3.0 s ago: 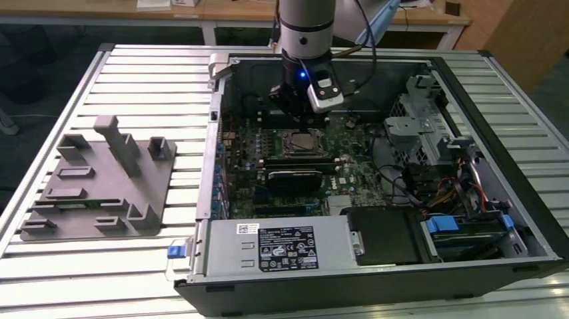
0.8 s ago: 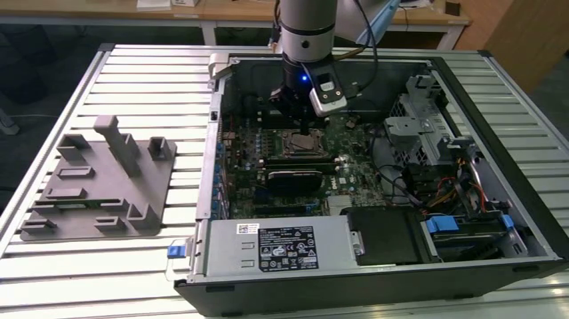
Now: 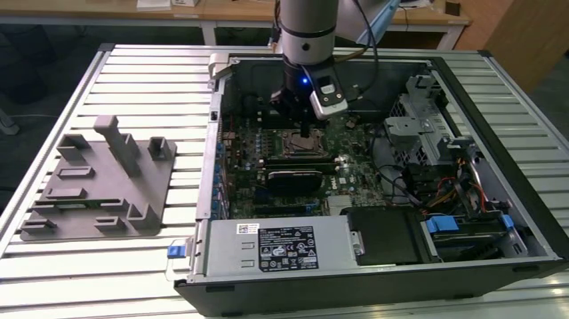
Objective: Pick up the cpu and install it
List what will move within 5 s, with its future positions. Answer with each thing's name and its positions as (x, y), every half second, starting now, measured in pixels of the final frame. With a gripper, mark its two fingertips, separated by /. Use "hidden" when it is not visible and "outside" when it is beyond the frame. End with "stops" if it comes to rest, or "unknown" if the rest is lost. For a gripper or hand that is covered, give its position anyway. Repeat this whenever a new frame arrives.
gripper: (304, 134)/(304, 134) (305, 137)/(304, 137) (305, 139)/(305, 139) (306, 142)/(305, 142) (306, 145)/(306, 145) (307, 146)/(306, 146) (306, 146)/(306, 146) (306, 146)/(306, 146) (305, 146)/(305, 146) (299, 148)/(299, 148) (298, 148)/(297, 148)

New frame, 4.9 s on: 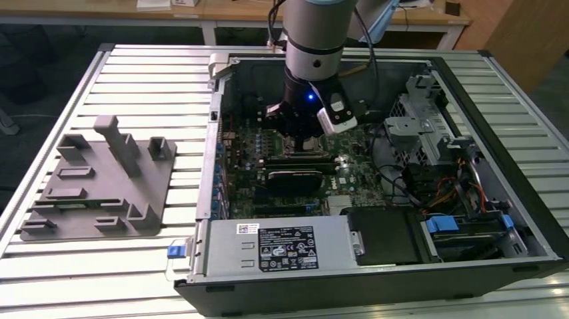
gripper: (298, 148)/(297, 148) (298, 148)/(297, 148) (298, 150)/(297, 150) (297, 152)/(297, 152) (296, 151)/(295, 151) (293, 153)/(293, 153) (292, 153)/(291, 153) (290, 153)/(290, 153) (288, 154)/(288, 154) stops

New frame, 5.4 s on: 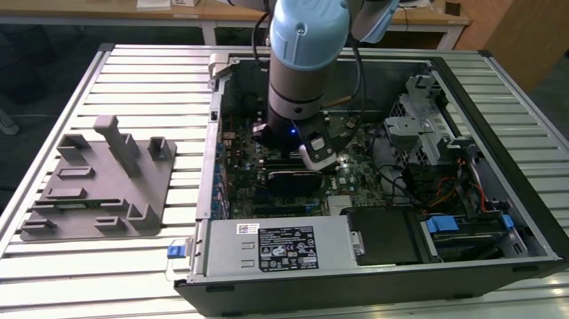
gripper: (284, 155)/(284, 154) (283, 154)/(283, 154) (283, 154)/(282, 154) (281, 154)/(281, 154) (281, 154)/(280, 154) (281, 154)/(280, 154) (281, 154)/(280, 154) (281, 153)/(280, 153) (281, 148)/(281, 148) (281, 143)/(281, 143) (282, 140)/(281, 140)

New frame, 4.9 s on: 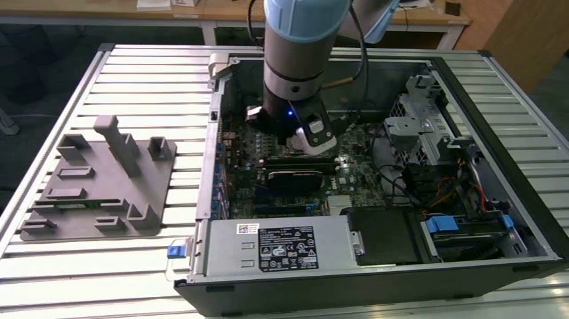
gripper: (282, 140)/(281, 140) (282, 141)/(282, 141) (283, 144)/(282, 144) (285, 145)/(285, 145) (287, 142)/(286, 142) (288, 140)/(288, 140) (288, 140)/(288, 140) (290, 140)/(290, 140) (292, 140)/(292, 140) (294, 140)/(294, 140) (297, 139)/(297, 139)

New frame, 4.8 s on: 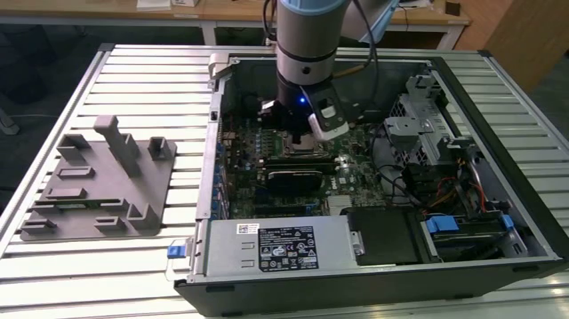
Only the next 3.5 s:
gripper: (296, 140)/(296, 140) (298, 138)/(298, 138) (300, 136)/(300, 136) (303, 135)/(303, 135) (307, 134)/(306, 134) stops

